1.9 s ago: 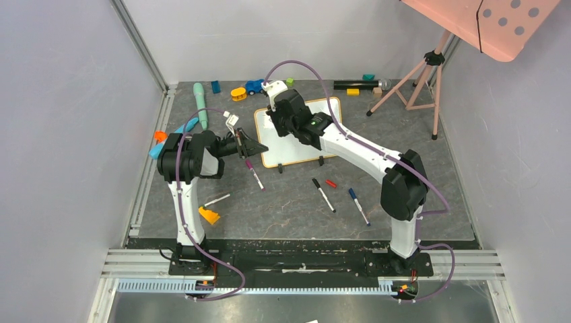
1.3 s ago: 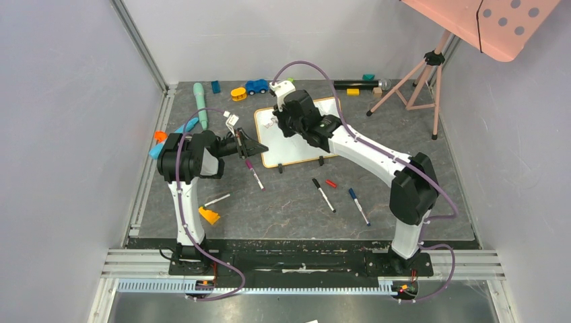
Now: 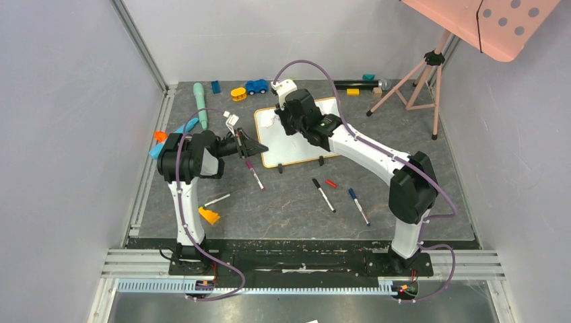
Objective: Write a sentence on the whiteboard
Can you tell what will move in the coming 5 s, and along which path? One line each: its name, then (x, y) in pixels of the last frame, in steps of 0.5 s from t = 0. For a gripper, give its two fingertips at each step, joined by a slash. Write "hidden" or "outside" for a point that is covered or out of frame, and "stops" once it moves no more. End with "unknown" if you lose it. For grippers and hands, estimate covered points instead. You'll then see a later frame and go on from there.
robot's right gripper: (285, 120)/(286, 120) (288, 126)/(289, 125) (287, 118)/(288, 118) (290, 130)/(291, 129) (285, 129)/(286, 129) (299, 124)/(300, 124) (309, 128)/(310, 128) (311, 125)/(312, 125) (309, 126)/(311, 125) (305, 125)/(306, 124) (304, 117)/(305, 117)

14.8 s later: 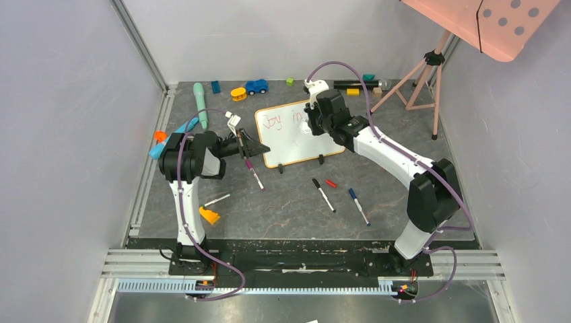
red marker: (308, 119) (315, 118) (323, 130) (324, 129) (318, 133) (312, 138) (308, 144) (302, 147) (294, 146) (289, 144) (286, 143)
robot's right gripper: (312, 122)/(313, 122) (317, 118)/(318, 118) (324, 131)/(326, 131) (326, 129)/(327, 129) (319, 130)/(320, 130) (311, 139)/(312, 138) (308, 144)/(309, 143) (305, 148)/(306, 147) (297, 148)/(298, 147) (287, 144)/(289, 144) (288, 144)/(290, 143)

